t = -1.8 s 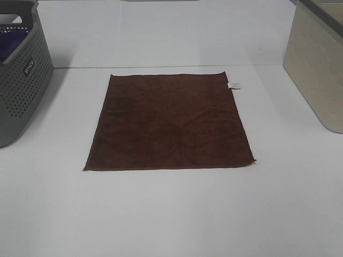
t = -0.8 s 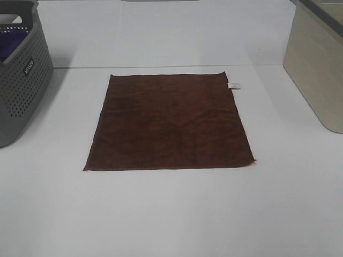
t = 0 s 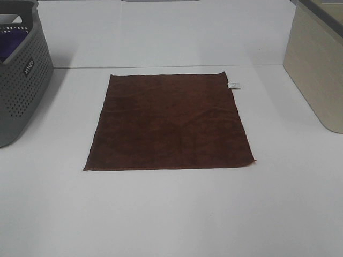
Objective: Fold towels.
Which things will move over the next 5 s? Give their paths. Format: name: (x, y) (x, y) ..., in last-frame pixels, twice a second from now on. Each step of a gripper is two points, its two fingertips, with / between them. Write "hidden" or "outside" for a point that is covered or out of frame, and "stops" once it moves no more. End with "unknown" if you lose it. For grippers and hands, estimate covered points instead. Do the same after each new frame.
left gripper: outside outside outside outside outside outside outside (45, 137)/(21, 159) (81, 134)/(58, 156) (99, 131)/(76, 153) (103, 128)/(83, 146)
right gripper: outside outside outside outside outside outside outside (284, 127)/(321, 138) (250, 130)/(283, 141) (232, 130)/(260, 144) (231, 128)/(255, 143)

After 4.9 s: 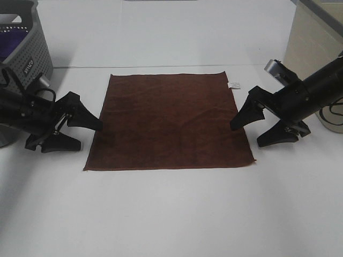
brown towel: (169, 123) (170, 124) (170, 124) (169, 129) (165, 148) (166, 156) (166, 130) (166, 121) stops
left gripper: (102, 126)/(80, 146) (106, 133)/(92, 147) (111, 141)/(104, 148) (109, 154)/(107, 158) (96, 183)/(93, 188) (95, 185)/(92, 189) (107, 124)/(104, 126) (113, 98)/(111, 101) (118, 104)/(111, 109) (121, 99)/(101, 110) (115, 98)/(89, 110)
right gripper: (231, 126)/(258, 142) (230, 133)/(248, 145) (230, 140)/(238, 147) (232, 149)/(235, 153) (239, 172)/(241, 176) (242, 174)/(244, 178) (232, 112)/(234, 115) (225, 98)/(227, 100) (220, 100)/(227, 105) (214, 97)/(235, 110) (213, 95)/(239, 111)

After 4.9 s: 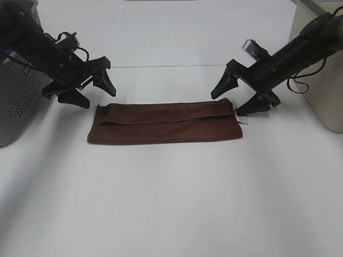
brown towel: (166, 123) (166, 123) (164, 123) (143, 116) (164, 115) (172, 115) (174, 115) stops
left gripper: (115, 94)/(89, 105) (116, 109)/(91, 124) (109, 122)/(103, 126) (91, 98)/(89, 100) (153, 82)/(151, 84) (178, 71)/(168, 79) (191, 49)/(167, 68) (159, 55)/(132, 70) (141, 60)/(112, 72) (140, 61)/(112, 73) (138, 59)/(108, 71)
right gripper: (212, 96)/(237, 113) (218, 91)/(245, 106) (220, 88)/(248, 102) (221, 88)/(249, 102) (220, 87)/(249, 102) (219, 81)/(247, 97) (217, 71)/(245, 89) (183, 68)/(205, 91) (170, 79)/(188, 104) (185, 79)/(202, 104) (209, 71)/(234, 88)

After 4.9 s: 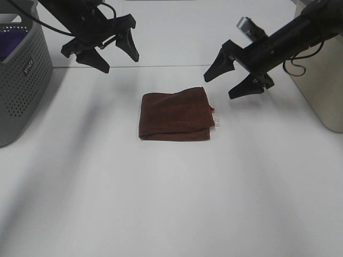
right gripper: (205, 79)/(229, 96) (235, 21)/(268, 39) outside outside outside outside outside outside outside outside outside

